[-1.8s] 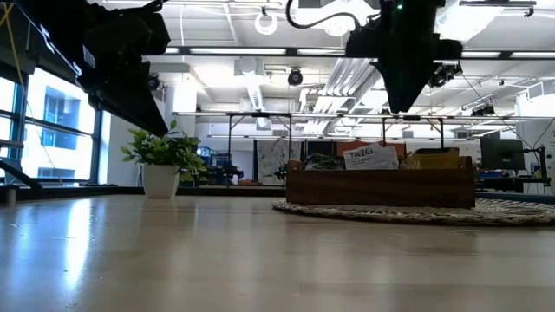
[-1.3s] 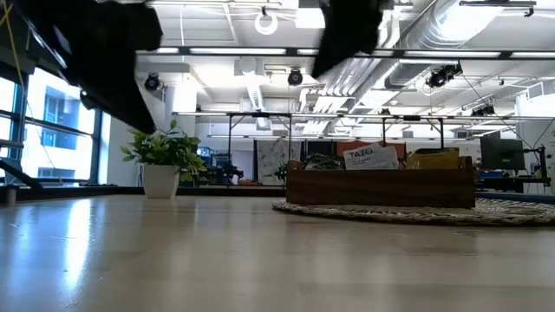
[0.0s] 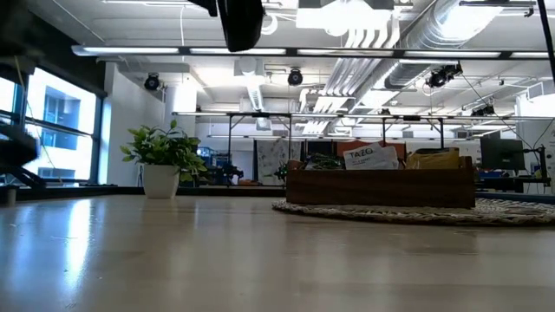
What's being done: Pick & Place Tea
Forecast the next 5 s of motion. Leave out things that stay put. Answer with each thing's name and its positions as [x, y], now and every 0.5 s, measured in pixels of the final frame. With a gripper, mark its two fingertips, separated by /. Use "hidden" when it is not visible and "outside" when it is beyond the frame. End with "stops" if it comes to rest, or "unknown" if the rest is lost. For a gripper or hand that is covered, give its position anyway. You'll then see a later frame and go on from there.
orange and yellow tea packet: hidden [154, 220] [160, 220] [161, 219] [219, 218] [214, 218] [209, 218] [208, 218] [212, 218] [216, 218] [217, 220]
robot's left gripper: outside [150, 214]/[149, 213] [156, 176]/[155, 175] [144, 219]/[144, 219] [84, 223]/[82, 221] [197, 184]/[197, 182] [187, 216]/[188, 214] [183, 214]/[185, 212] [185, 213]/[187, 211] [184, 216]/[186, 214] [183, 218]/[185, 216]
robot's right gripper: outside [134, 102]/[151, 108] [153, 184]/[171, 192] [177, 232]/[192, 231] [235, 192]/[243, 190] [250, 191]/[256, 189] [251, 194]/[257, 191] [249, 196]/[257, 195] [255, 200]/[274, 210] [244, 225]/[263, 234] [229, 219]/[246, 227]

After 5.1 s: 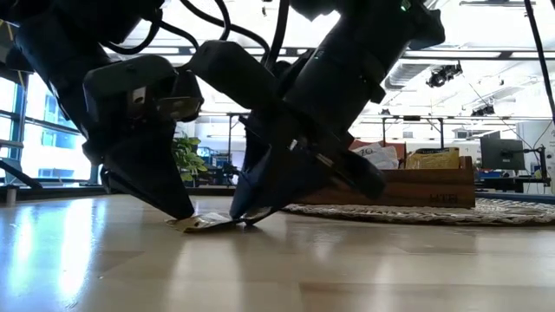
orange and yellow tea packet: [217, 220] [317, 172] [416, 125] hidden hidden hidden hidden hidden hidden hidden hidden
robot's left gripper: [183, 218]/[185, 216] [183, 156]/[183, 152] [181, 120]/[181, 115] [205, 128]/[207, 125] [206, 143]/[208, 140] [195, 145]/[198, 143] [37, 102]/[31, 95] outside outside [80, 211]/[82, 207] [166, 150]/[168, 147]
robot's right gripper: [232, 222]/[243, 227] [303, 193]/[303, 193] [417, 94]/[417, 94] [426, 127]/[426, 127] [424, 138]/[418, 138] [416, 131]/[406, 128] [299, 78]/[297, 82] [218, 7]/[218, 19] [222, 16]/[223, 27] [226, 50]/[229, 59] [249, 126]/[258, 134]

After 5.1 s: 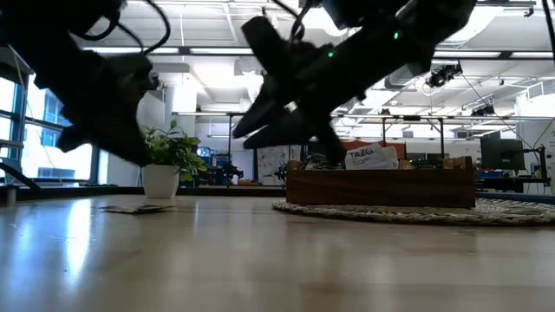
orange and yellow tea packet: [137, 209] [137, 209] [139, 209] [136, 209] [133, 210] [176, 192] [287, 146] [397, 101] [397, 104] [430, 129] [431, 141]
robot's left gripper: [151, 159]/[154, 156] [118, 193]/[122, 192] [111, 212]/[115, 211] [99, 216]/[102, 215] [99, 212]/[102, 211] [87, 216]/[90, 215] [91, 213]/[93, 212] [105, 204]/[107, 204] stops
robot's right gripper: [237, 133]/[245, 142] [192, 185]/[205, 194] [163, 208]/[175, 217] [169, 216]/[182, 225] [166, 213]/[175, 218] [178, 189]/[179, 189] [306, 54]/[306, 54] [396, 84]/[396, 84] [394, 89]/[394, 89] [415, 103]/[415, 103] [432, 136]/[432, 136]

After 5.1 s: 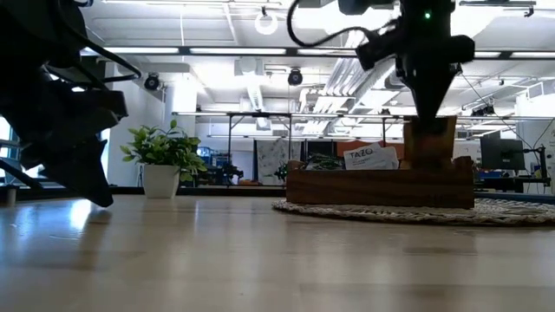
orange and yellow tea packet: [429, 143] [447, 149] [450, 168] [450, 175] stops
wooden tea box: [381, 184] [392, 185] [402, 185] stops
robot's left gripper: [107, 202]/[109, 202] [108, 201]/[111, 201] [108, 201]/[111, 201] [101, 193]/[103, 192] [121, 78]/[121, 75] outside outside [96, 21]/[89, 15] [103, 37]/[97, 32] [134, 72]/[131, 69] [137, 75]/[134, 72]
robot's right gripper: [428, 132]/[428, 132] [439, 133]/[439, 133] [439, 146]/[438, 145] [426, 95]/[424, 92] outside/[419, 12] outside outside/[457, 6] outside/[461, 6] [465, 36]/[450, 44] [467, 60]/[452, 67] [476, 52]/[458, 59]

